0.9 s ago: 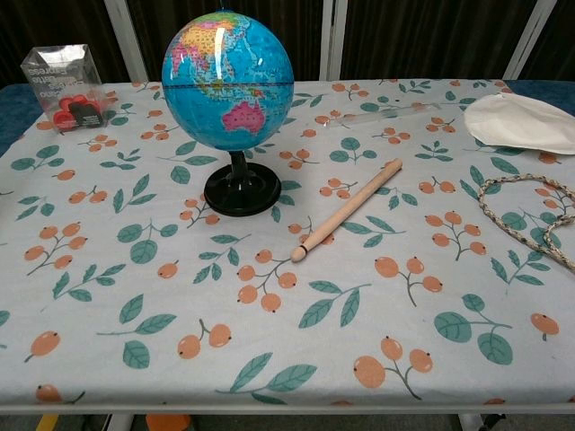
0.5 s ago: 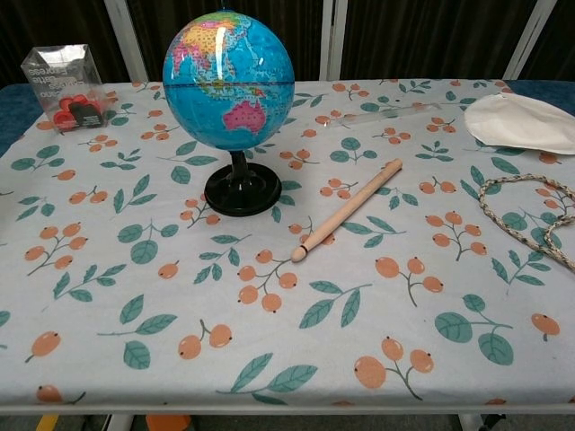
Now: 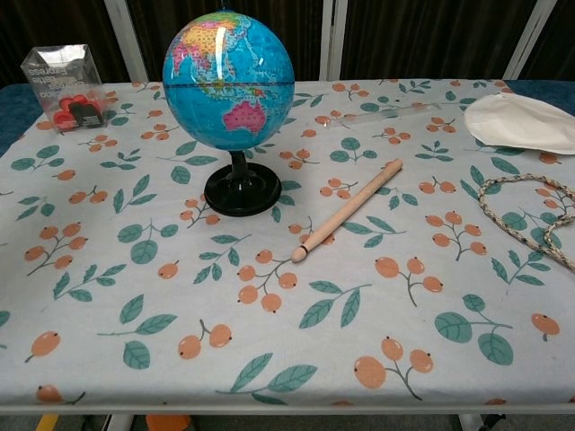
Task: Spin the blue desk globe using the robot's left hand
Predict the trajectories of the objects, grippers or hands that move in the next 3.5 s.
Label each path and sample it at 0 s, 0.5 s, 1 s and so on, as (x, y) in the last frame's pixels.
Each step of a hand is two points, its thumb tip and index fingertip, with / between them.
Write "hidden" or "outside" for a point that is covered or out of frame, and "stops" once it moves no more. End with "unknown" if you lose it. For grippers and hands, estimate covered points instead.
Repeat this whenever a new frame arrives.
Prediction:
blue desk globe: (231, 104) (231, 104) (232, 104) (236, 103) (231, 104) (231, 104) (230, 104) (246, 103)
left robot hand: outside outside (175, 169)/(238, 40) (143, 168)/(199, 45) (89, 154)/(135, 35) (146, 146)/(197, 6) (175, 159)/(235, 34) (111, 172)/(156, 57)

